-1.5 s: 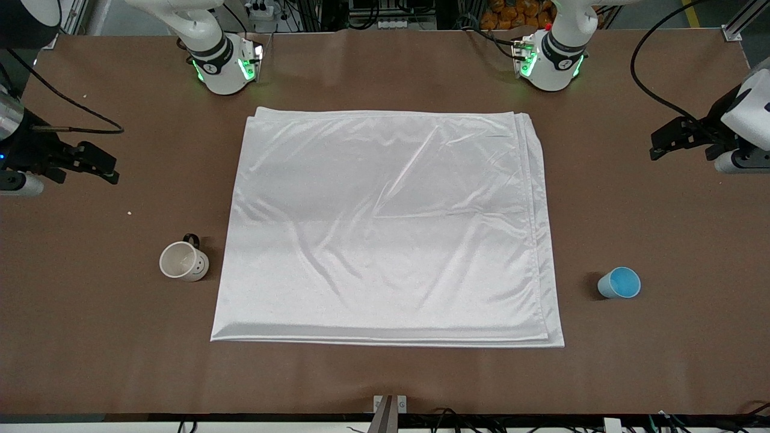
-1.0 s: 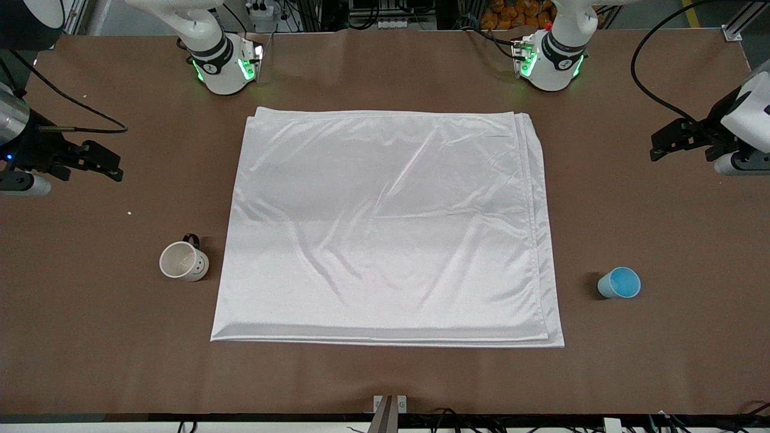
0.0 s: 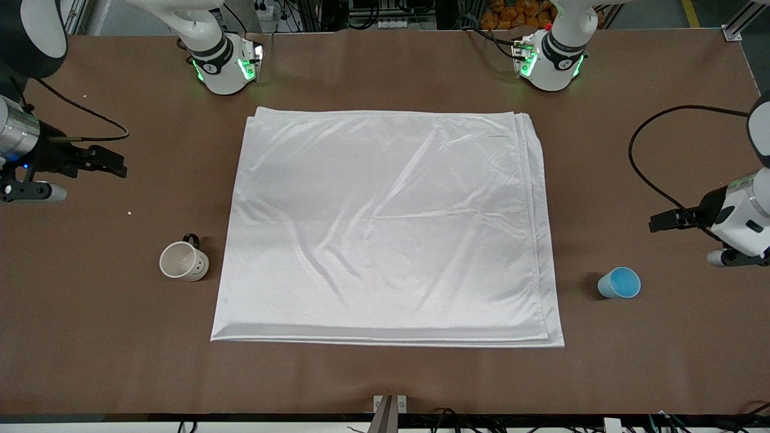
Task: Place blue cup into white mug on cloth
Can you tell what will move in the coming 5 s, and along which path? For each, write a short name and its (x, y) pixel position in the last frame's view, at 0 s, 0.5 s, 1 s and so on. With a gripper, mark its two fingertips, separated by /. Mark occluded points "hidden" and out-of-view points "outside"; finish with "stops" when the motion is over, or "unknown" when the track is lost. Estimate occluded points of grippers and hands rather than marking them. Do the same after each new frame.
white mug: (184, 260) (184, 260) (184, 260) (184, 260) (184, 260) (184, 260) (184, 260) (184, 262) (205, 262) (240, 260) (280, 256)
blue cup: (620, 284) (620, 284) (620, 284) (620, 284) (620, 285) (622, 289) (627, 291) (634, 289) (624, 286) (602, 281) (578, 275)
left gripper: (126, 176)/(124, 159) (150, 190)/(149, 175) (174, 204)/(174, 190) (187, 222)/(188, 209) (192, 236)/(196, 222) (192, 243)/(199, 228) (192, 247)/(199, 232) (191, 248)/(197, 235) (211, 246)/(217, 234) (245, 242)/(251, 229) (284, 237)/(291, 223)
right gripper: (651, 231)/(651, 218) (640, 256)/(640, 244) (629, 280)/(629, 270) (620, 288)/(620, 278) (617, 290)/(617, 281) (623, 292)/(622, 283) (630, 292)/(629, 284) (638, 290)/(637, 282) (627, 287)/(626, 279) (604, 283)/(602, 274) (579, 277)/(577, 269)

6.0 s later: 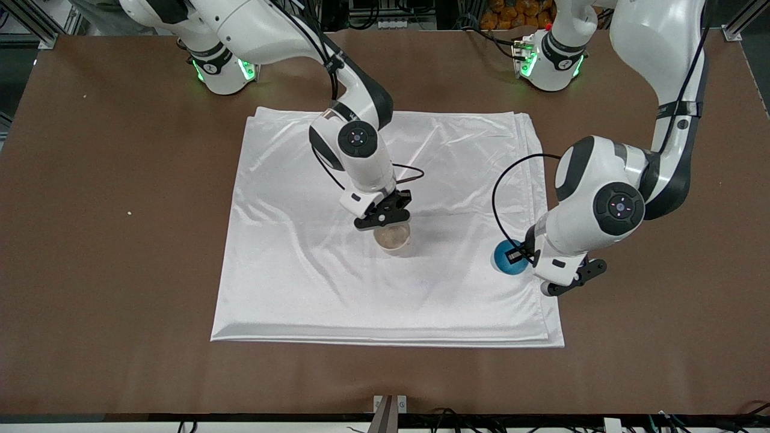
white mug: (392, 235) (399, 237) (402, 239) (402, 237) (402, 237) (402, 237) (402, 237) (402, 237) (404, 238) stops
blue cup: (511, 257) (493, 251) (473, 242) (436, 227) (405, 229) (404, 231) (402, 233) (401, 235) (404, 237) stops
left gripper: (401, 220)/(407, 207) (407, 223)/(413, 209) (408, 224)/(414, 210) (396, 196)/(403, 179) (320, 172)/(330, 155) (256, 180)/(262, 163) (191, 189)/(195, 170) (146, 195)/(147, 176) (137, 202)/(138, 183) (132, 201)/(132, 182) (116, 194)/(118, 173)
right gripper: (510, 261)/(507, 253) (492, 255)/(488, 247) (470, 244)/(467, 237) (433, 229)/(430, 221) (401, 225)/(397, 218) (399, 227)/(395, 220) (397, 230)/(393, 222) (395, 232)/(392, 225) (393, 236)/(390, 227) (388, 243)/(387, 231) (410, 259)/(405, 248)

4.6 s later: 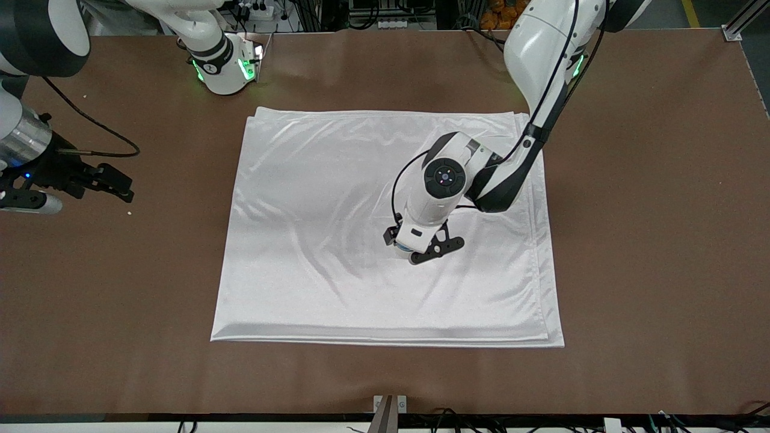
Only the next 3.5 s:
left gripper: (131, 201)/(131, 182) (112, 192)/(114, 171) (107, 178)/(108, 156) (117, 165)/(114, 144) (120, 162)/(118, 142) stops
right gripper: (387, 244)/(386, 232) (415, 262)/(410, 251) (502, 286)/(497, 275) (576, 292)/(573, 281) (608, 279)/(604, 266) (647, 206)/(647, 186) (672, 158)/(673, 134) (674, 142)/(675, 116)

